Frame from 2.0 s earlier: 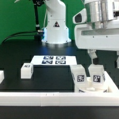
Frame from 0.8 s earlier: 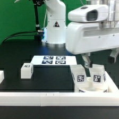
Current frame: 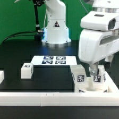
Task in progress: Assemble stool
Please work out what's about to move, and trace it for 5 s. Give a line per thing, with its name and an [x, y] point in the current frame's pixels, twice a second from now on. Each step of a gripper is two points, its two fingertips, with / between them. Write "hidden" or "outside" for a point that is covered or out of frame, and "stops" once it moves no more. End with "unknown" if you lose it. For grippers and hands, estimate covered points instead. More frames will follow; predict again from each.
white stool leg with tags: [97, 77] [96, 78] [98, 78] [99, 78] [101, 79] [103, 79] [102, 80] stops
white stool leg with tags: [79, 77] [78, 77] [78, 76] [79, 75] stops
gripper: [96, 74]/[106, 68] [97, 72]/[104, 69] [95, 71]/[105, 71] [94, 71]/[106, 73] [95, 70]/[105, 74] [98, 69]/[102, 74] [102, 70]/[100, 74] [107, 63]/[115, 70] [106, 64]/outside [96, 66]/outside [93, 67]/[117, 65]

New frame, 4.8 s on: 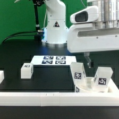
white stool leg with tags: [102, 79] [102, 79] [102, 79] [102, 79] [100, 80] [100, 80] [93, 80] [89, 80] [82, 79] stops
white stool leg with tags: [78, 75] [78, 75] [78, 75] [78, 75] [78, 75] [78, 75] [80, 72] [82, 71] [90, 70] [90, 70] [89, 70]
gripper: [94, 67]/[118, 66] [97, 69]/[116, 65] [98, 70]/[110, 65] [99, 74]/[103, 68] [98, 73]/[103, 70] [95, 72]/[104, 71] [87, 70]/[99, 72] [85, 70]/[97, 72] [81, 67]/[87, 72] [80, 66]/[86, 71] [72, 54]/[82, 60]

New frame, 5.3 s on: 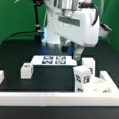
gripper: [65, 52]/[75, 58] [64, 53]/[74, 59] [36, 56]/[50, 60] [41, 56]/[61, 59] [23, 67]/[43, 66] [18, 67]/[38, 66] [16, 66]/[35, 66] [17, 64]/[36, 65] [16, 64]/[34, 64] [19, 70]/[36, 71] [23, 71]/[32, 71]

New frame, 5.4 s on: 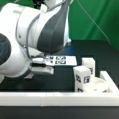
white stool leg with tags: [28, 70] [29, 55] [29, 52] [43, 48] [61, 43] [79, 42] [92, 47] [100, 51] [101, 58] [102, 66] [103, 72]
gripper: [23, 71]/[32, 71] [26, 54]/[36, 55] [21, 53]/[31, 55] [36, 40]/[48, 42] [45, 40]/[57, 40] [76, 33]/[90, 33] [88, 35]/[101, 35] [93, 42]/[106, 42] [100, 57]/[113, 57] [98, 60]/[111, 61] [99, 64]/[111, 64]

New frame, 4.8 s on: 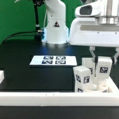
white stool leg with tags: [89, 70] [88, 70] [88, 70] [89, 70] [89, 70] [89, 70] [89, 70] [89, 70] [89, 70] [89, 70] [91, 70]
white stool leg with tags: [103, 71] [104, 74] [104, 76] [105, 76] [105, 76] [105, 76] [105, 76] [106, 76] [105, 76] [103, 76] [102, 76]
gripper: [98, 62]/[110, 63] [99, 66]/[111, 67] [99, 69]/[111, 70] [99, 69]/[113, 70] [94, 69]/[118, 70] [95, 68]/outside [93, 68]/[117, 68] [91, 68]/[115, 69] [95, 69]/[118, 70] [99, 69]/[111, 71] [98, 68]/[106, 72]

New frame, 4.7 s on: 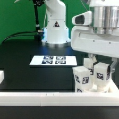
white stool leg with tags: [82, 78] [81, 78] [81, 76] [82, 73] [80, 75] [78, 77] stops
white stool leg with tags: [90, 70] [92, 70] [93, 70] [95, 70] [94, 70] [92, 70] stops
white stool leg with tags: [102, 76] [101, 76] [103, 76] [104, 76] [102, 76] [98, 75] stops
gripper: [98, 69]/[109, 71] [98, 68]/[104, 72] [99, 68]/[101, 72] [107, 69]/[105, 72] [106, 66]/[108, 72] [102, 56]/[118, 59] [95, 58]/[118, 60] [95, 60]/outside [93, 61]/[111, 58] [93, 62]/[107, 58] [95, 73]/[109, 68]

